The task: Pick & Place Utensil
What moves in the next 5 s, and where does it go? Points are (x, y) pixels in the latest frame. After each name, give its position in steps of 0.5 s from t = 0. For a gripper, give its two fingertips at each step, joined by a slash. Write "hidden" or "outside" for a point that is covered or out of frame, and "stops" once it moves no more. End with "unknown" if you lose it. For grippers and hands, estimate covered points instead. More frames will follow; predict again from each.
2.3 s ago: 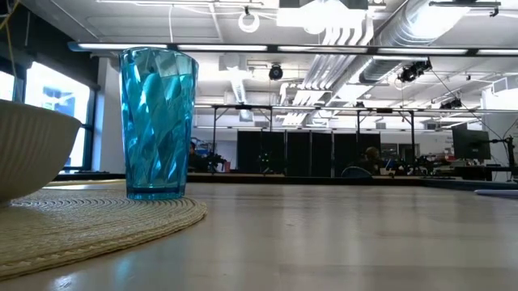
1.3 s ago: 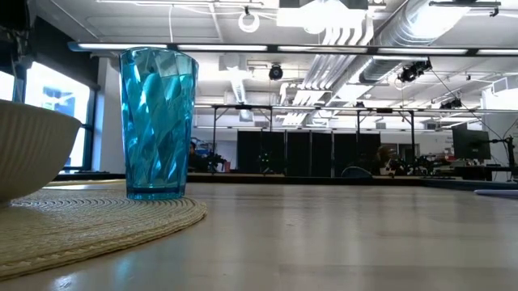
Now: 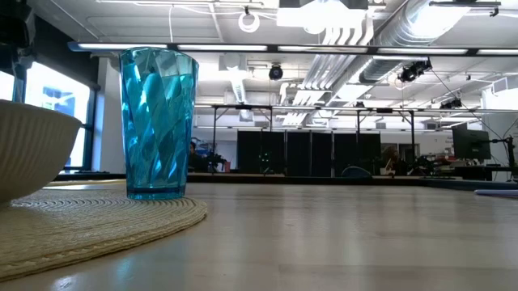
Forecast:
white ribbed bowl: (16, 150) (16, 150) (16, 150) (11, 134) (3, 122) (3, 120) (5, 121) stops

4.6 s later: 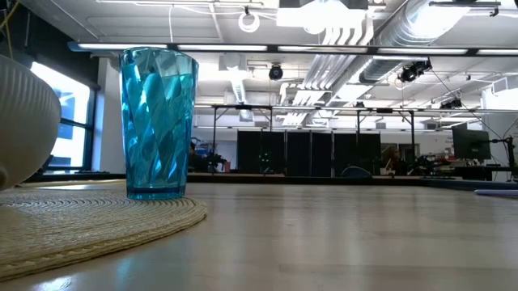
white ribbed bowl: (8, 123) (8, 123) (9, 124) (10, 124) (11, 124) (11, 123) (14, 132) (15, 143) stops
round woven placemat: (69, 221) (69, 221) (69, 221) (76, 225) (82, 228) stops

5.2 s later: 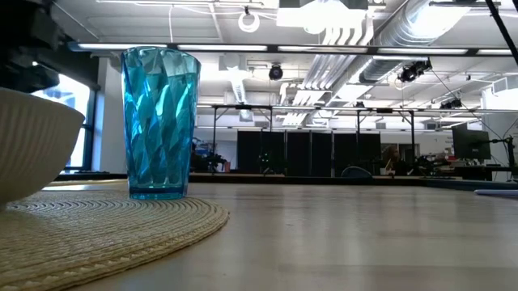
blue faceted tumbler: (160, 123) (161, 123) (162, 123) (165, 123) (170, 124) stops
metal fork: hidden hidden hidden hidden (44, 185) (64, 159) hidden (24, 23) (8, 71) (18, 92) hidden
robot's left gripper: (8, 130)/outside (17, 154)/outside (2, 184)/outside (3, 191)/outside (16, 189)/(13, 190) (34, 168)/(33, 168) (26, 98)/(25, 98) outside outside outside outside
robot's right gripper: outside outside outside outside outside/(69, 4) outside/(79, 15) (88, 18)/(108, 28) (200, 14)/(210, 20) outside stops

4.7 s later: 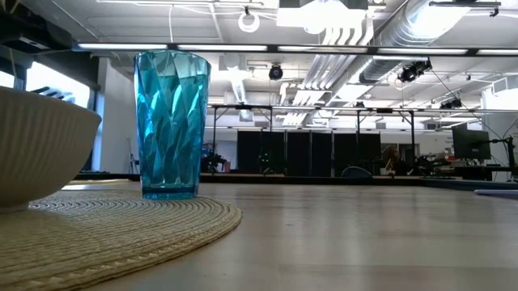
spoon with lavender handle: (508, 193) (508, 193) (508, 193) (508, 193) (508, 193) (508, 193) (508, 193) (508, 193) (508, 193) (503, 193) (482, 187)
robot's left gripper: outside outside outside outside outside (88, 10)/(78, 6) outside (101, 0)/outside (100, 1)/outside (99, 2)/outside (96, 17)/(89, 15)
robot's right gripper: outside outside outside outside (283, 32)/(283, 34) (363, 86)/(364, 78) (456, 151)/(463, 148) (482, 176)/(488, 173) outside (513, 205)/outside (493, 202)/(496, 201)

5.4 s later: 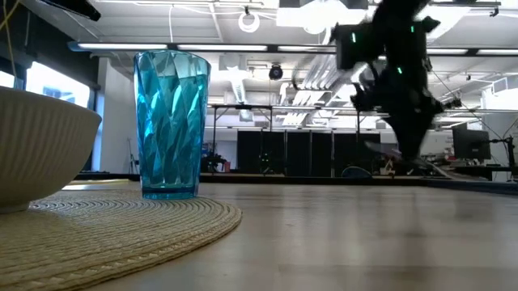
spoon with lavender handle: (421, 162) (362, 115) (303, 68) (254, 57) (254, 55) (252, 53) (248, 49) (245, 46) (247, 44) (242, 38) (212, 16)
robot's left gripper: (98, 15)/(94, 11) (98, 5)/outside outside (176, 11)/outside outside (227, 14)/(232, 2) (235, 6)/outside (245, 9)/outside (248, 5)/(250, 0) (250, 1)/outside outside
robot's right gripper: (415, 169)/(417, 168) (353, 95)/(355, 96) (296, 63)/(298, 65) (237, 40)/(241, 41) (242, 42)/(247, 42) (241, 39)/(246, 39) (238, 33)/(245, 34) (235, 32)/(241, 33) (234, 33)/(242, 34) (232, 27)/(244, 31) outside

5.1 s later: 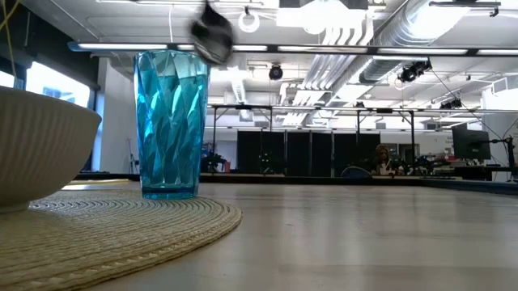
spoon with lavender handle: (206, 12) (47, 36) (8, 45) (15, 71) (22, 87) (36, 101) (43, 107) (54, 123) (57, 127) stops
robot's left gripper: outside outside (52, 4)/outside (68, 51)/(67, 47) (80, 74)/(79, 69) (90, 87)/(89, 82) (89, 99)/(88, 94) (95, 99)/(92, 89) (76, 65)/(68, 51) (80, 63)/(65, 52) (83, 77)/(76, 77)

